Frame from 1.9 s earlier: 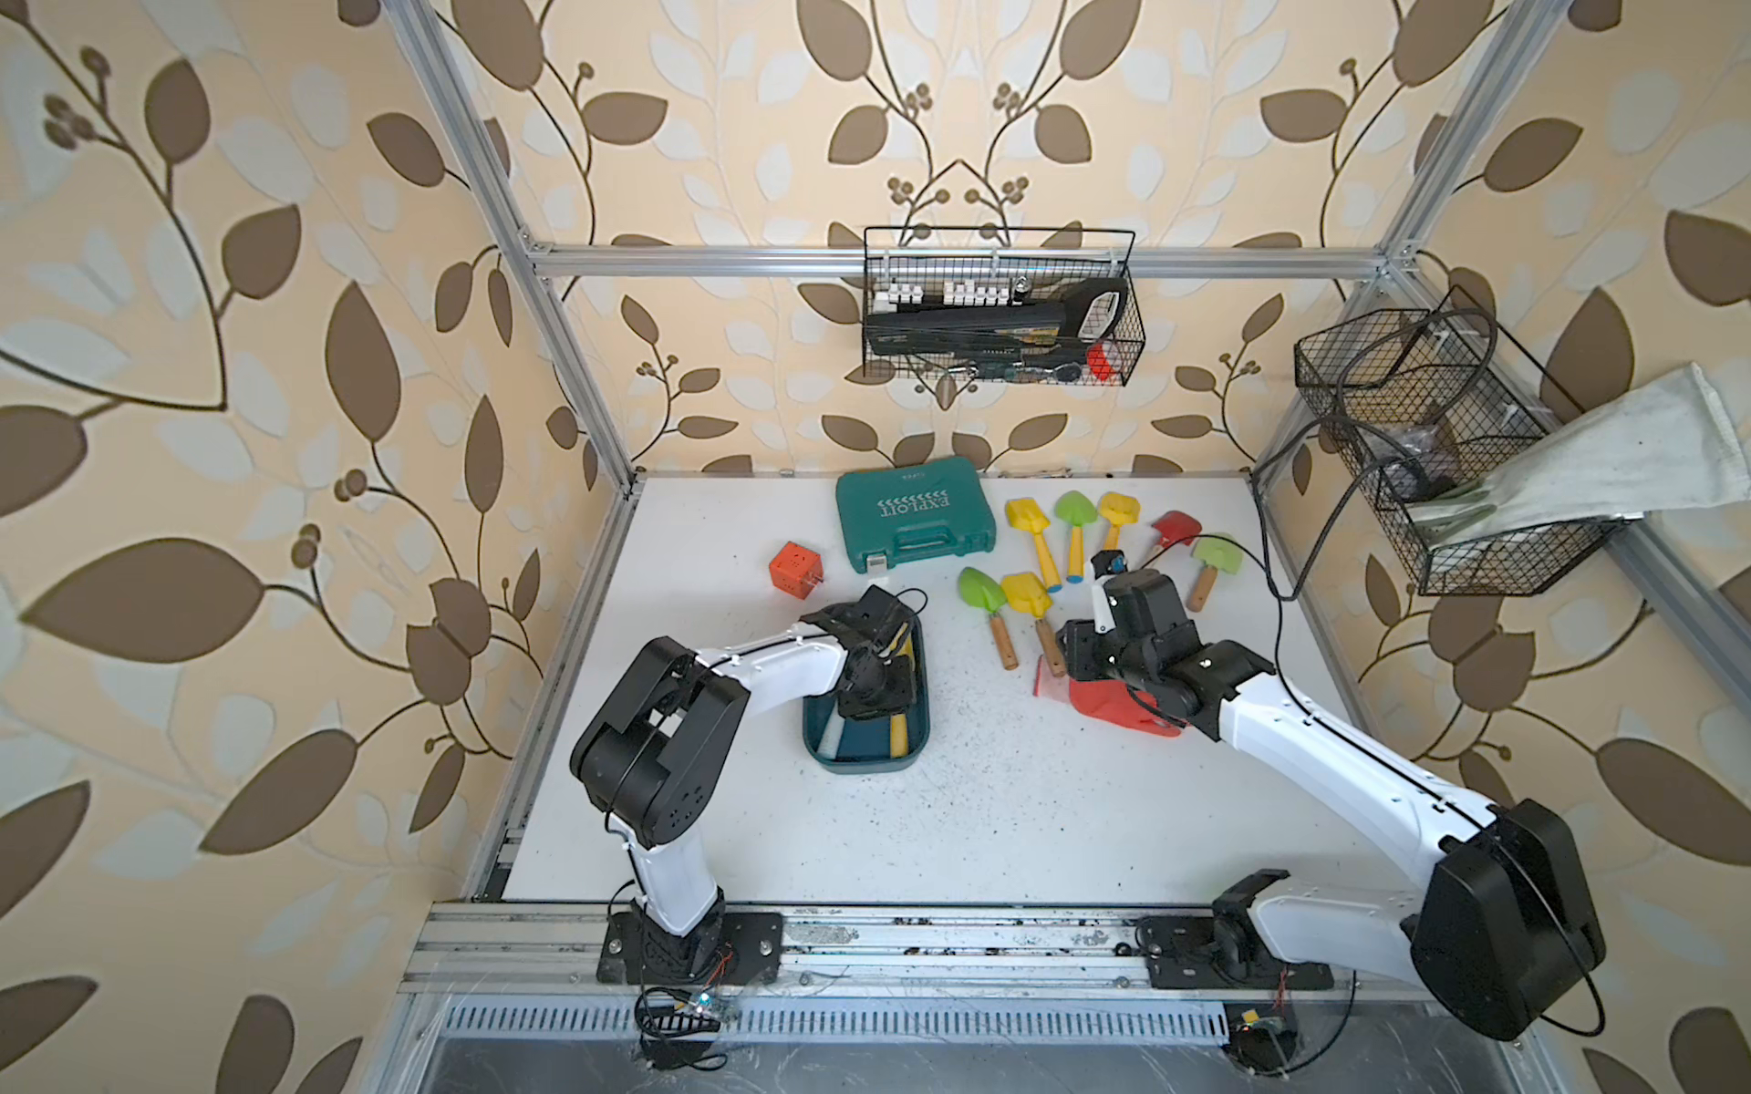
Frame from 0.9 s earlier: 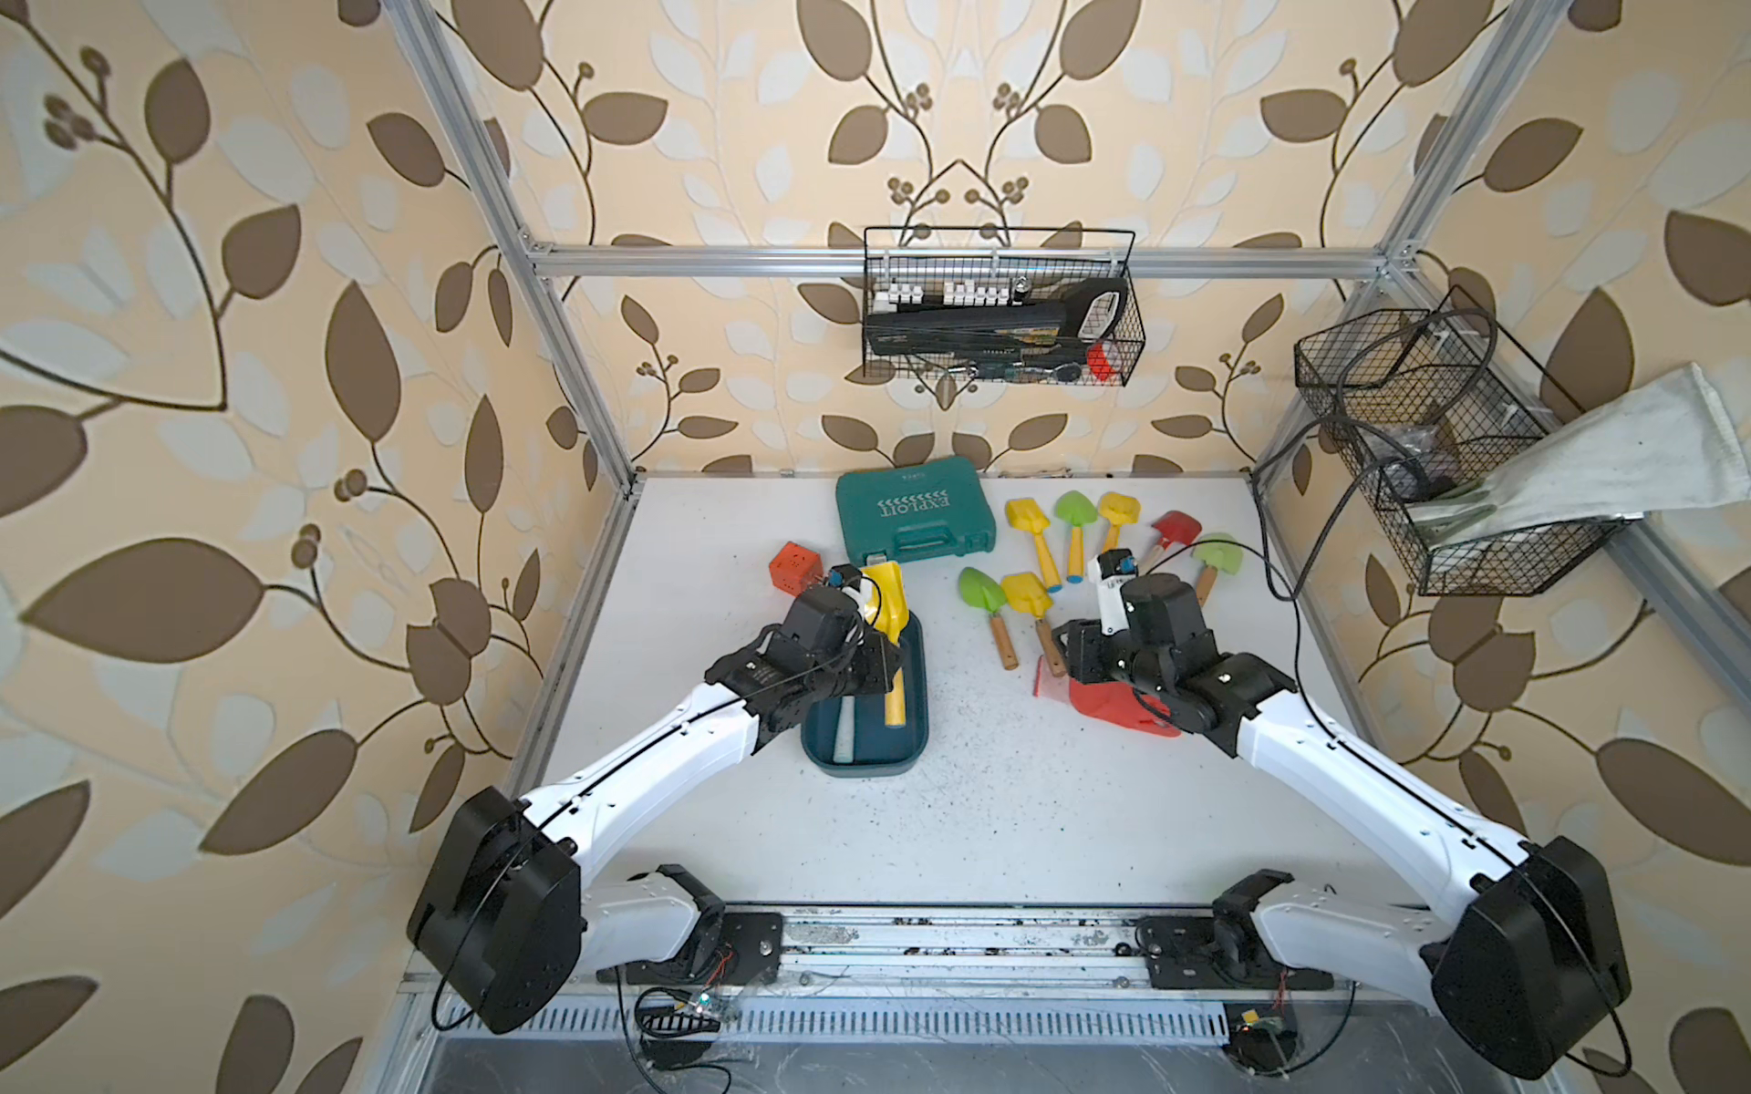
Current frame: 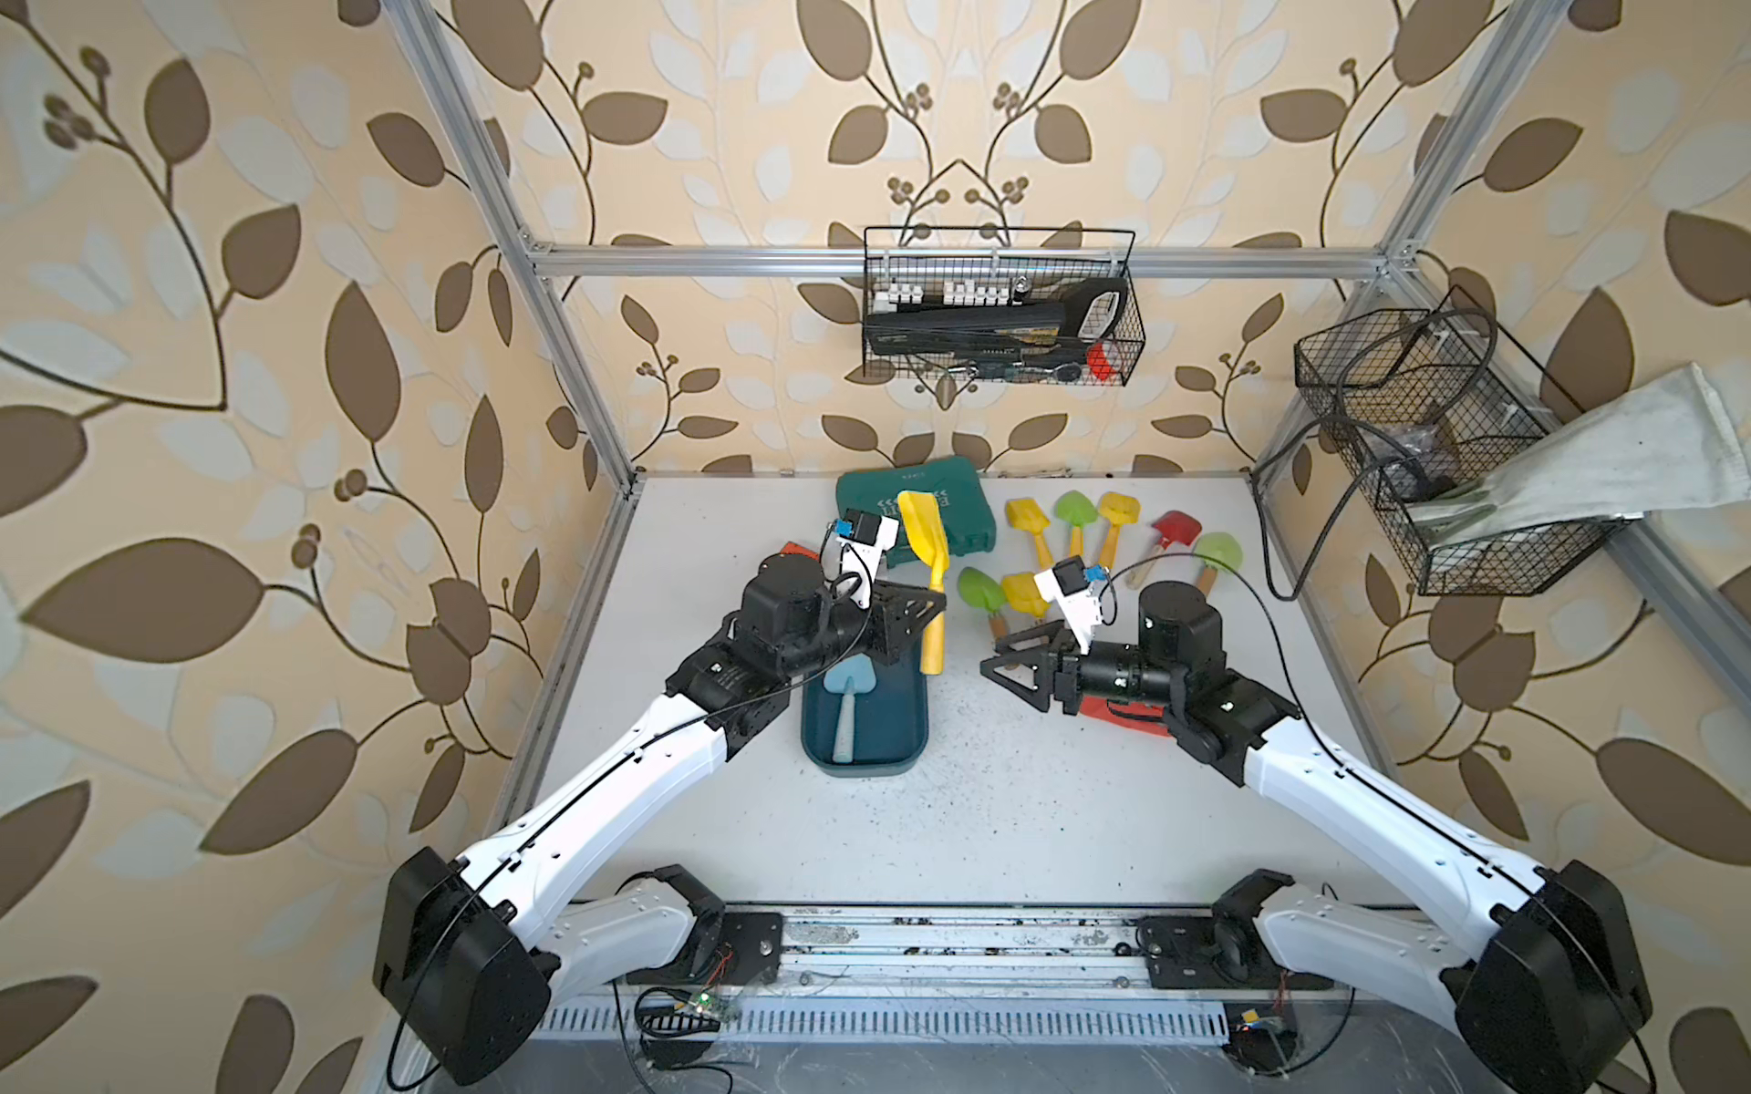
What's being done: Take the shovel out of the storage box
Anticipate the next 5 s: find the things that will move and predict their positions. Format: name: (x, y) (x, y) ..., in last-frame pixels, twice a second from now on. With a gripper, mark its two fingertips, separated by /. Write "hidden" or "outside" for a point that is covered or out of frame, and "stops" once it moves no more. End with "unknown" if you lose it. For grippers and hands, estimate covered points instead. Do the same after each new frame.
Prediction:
yellow shovel: (928, 569) (966, 569) (990, 566) (990, 566) (1010, 580) (1057, 586) (1096, 588) (1097, 592) (1088, 593) stops
robot's left gripper: (934, 596)/(942, 599) (968, 594)/(975, 599) (992, 597)/(998, 602) (983, 593)/(1004, 610) (906, 617)/(944, 630) (837, 667)/(882, 672) stops
robot's right gripper: (982, 667)/(996, 649) (976, 673)/(981, 652) (972, 673)/(974, 659) (973, 672)/(974, 664) (992, 667)/(1001, 662) (1061, 675)/(1076, 673) (1090, 687)/(1106, 686) (1098, 685)/(1115, 686) (1091, 683)/(1107, 683) (1089, 677)/(1105, 678) (1083, 660)/(1098, 660)

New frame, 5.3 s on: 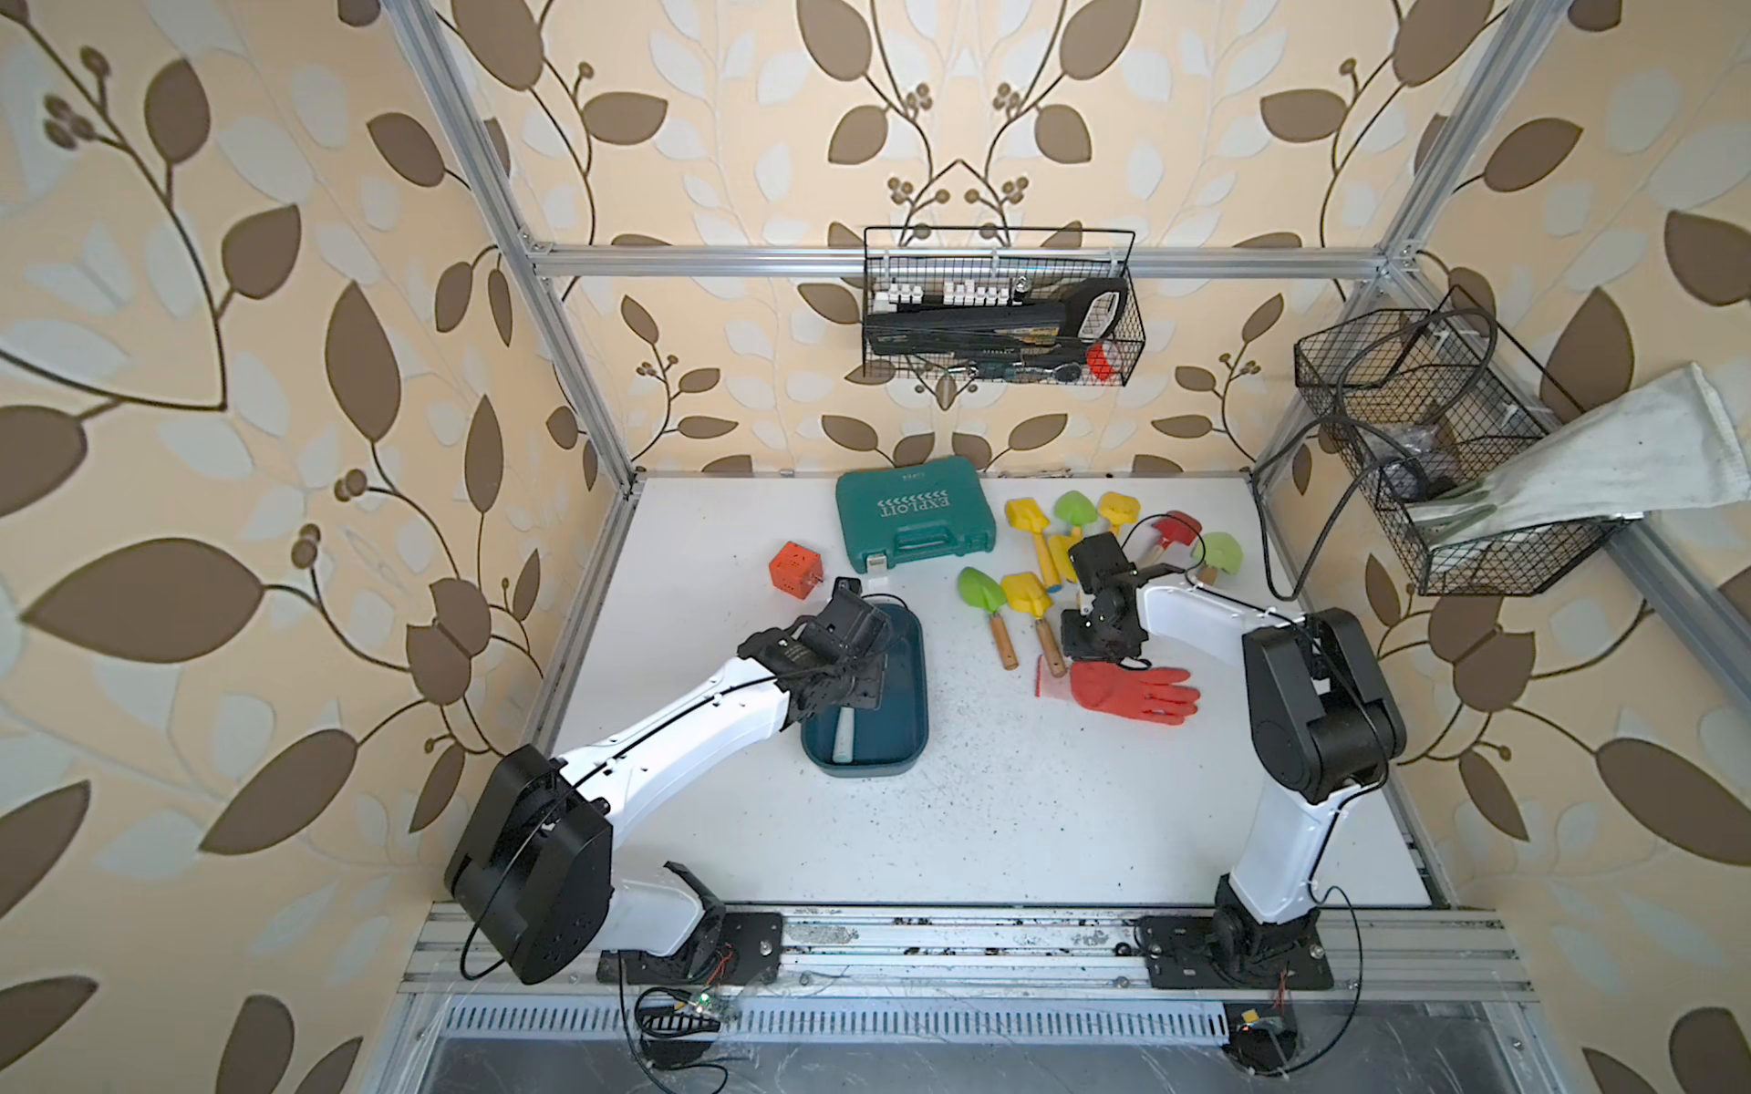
light blue shovel: (848, 695) (848, 695) (848, 695) (848, 695) (848, 695) (848, 695) (849, 695) (854, 676) (882, 634) (940, 598) (994, 571)
robot's left gripper: (828, 673)/(874, 679) (830, 671)/(875, 677) (830, 672)/(875, 677) (826, 673)/(875, 678) (826, 694)/(870, 694) (826, 729)/(870, 728) (839, 741)/(865, 740) (851, 730)/(867, 729) (867, 640)/(884, 638) (923, 605)/(939, 607) (977, 640)/(992, 646)
robot's right gripper: (1076, 651)/(1092, 651) (1079, 648)/(1096, 649) (1078, 647)/(1101, 648) (1084, 611)/(1118, 613) (1086, 625)/(1117, 628) (1083, 626)/(1114, 628) (1085, 622)/(1115, 625) (1085, 620)/(1116, 623) (1082, 624)/(1112, 625) (1043, 626)/(1066, 629) (1038, 610)/(1058, 615)

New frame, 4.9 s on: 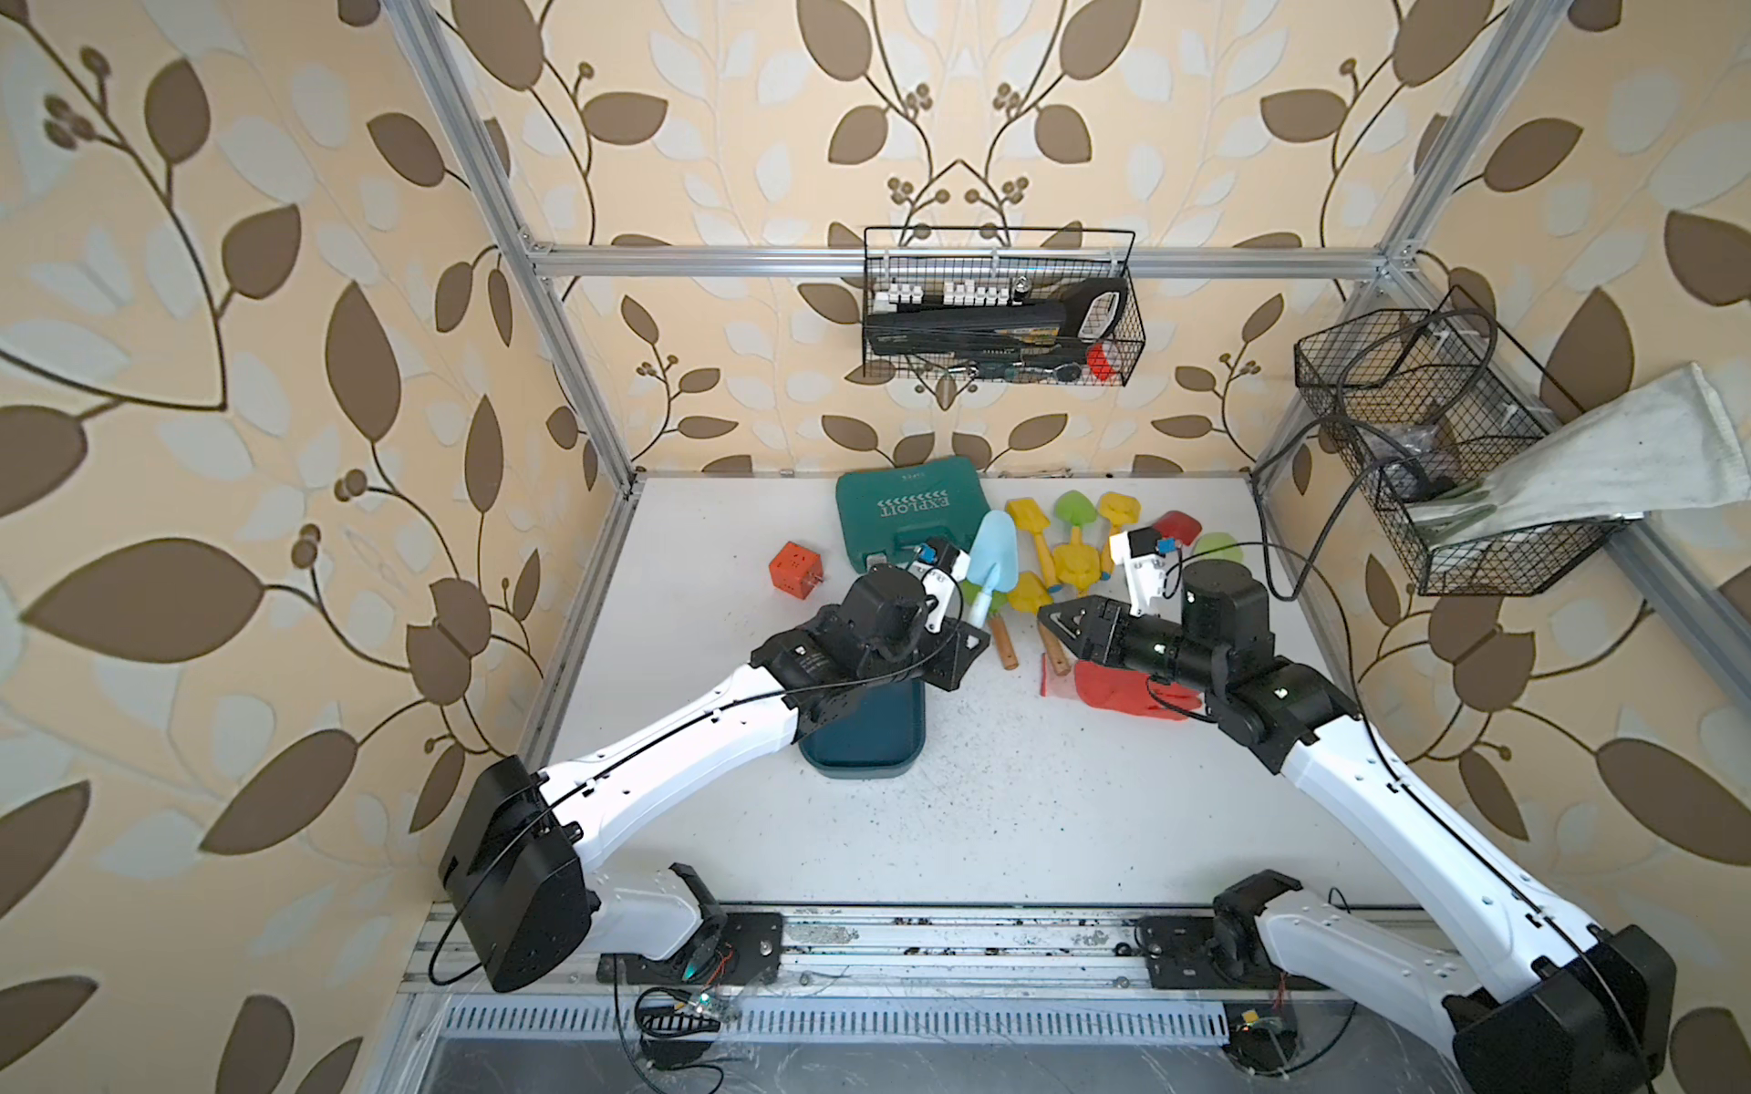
light blue shovel: (990, 566) (1018, 594) (1042, 606) (1091, 613) (1169, 612) (1182, 582) (1185, 571) (1188, 570) (1189, 574) (1174, 572) (1174, 572)
robot's left gripper: (971, 634)/(986, 640) (993, 662)/(1008, 669) (1002, 666)/(1016, 675) (949, 663)/(1000, 693) (898, 657)/(954, 680) (886, 658)/(944, 678) (879, 657)/(937, 676) (875, 655)/(934, 673) (874, 654)/(932, 672) (866, 650)/(926, 667) (790, 642)/(864, 646)
robot's right gripper: (1040, 613)/(1059, 618) (1035, 602)/(1056, 607) (1049, 604)/(1051, 604) (1123, 602)/(1126, 603) (1195, 608)/(1197, 609) (1209, 567)/(1211, 568) (1210, 551)/(1213, 551) (1210, 551)/(1213, 551) (1212, 561)/(1216, 563) (1196, 561)/(1226, 574) (1162, 580)/(1205, 591)

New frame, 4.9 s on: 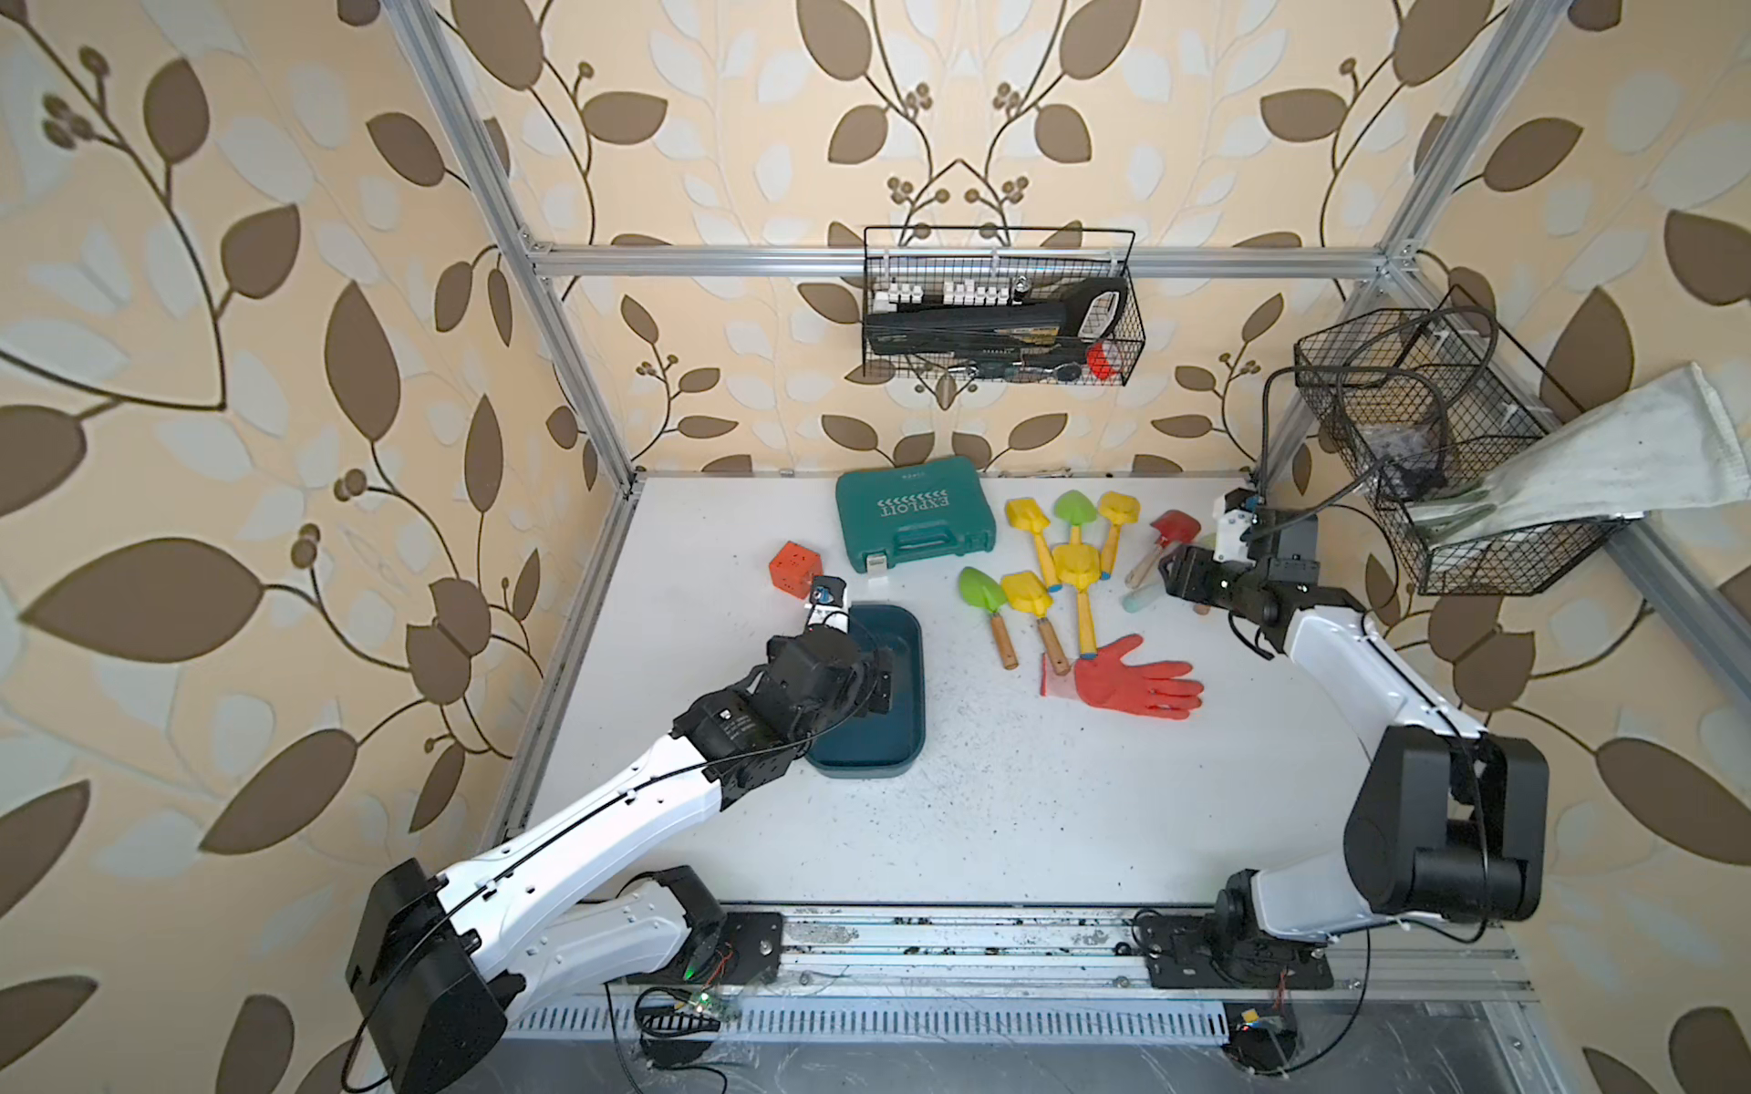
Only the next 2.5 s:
robot's left gripper: (812, 645)/(885, 654) (703, 635)/(777, 630) (647, 661)/(715, 645) (666, 650)/(731, 639) (673, 648)/(737, 639) unknown
robot's right gripper: (1162, 563)/(1202, 573) (1145, 611)/(1208, 618) (1130, 621)/(1192, 621) stops

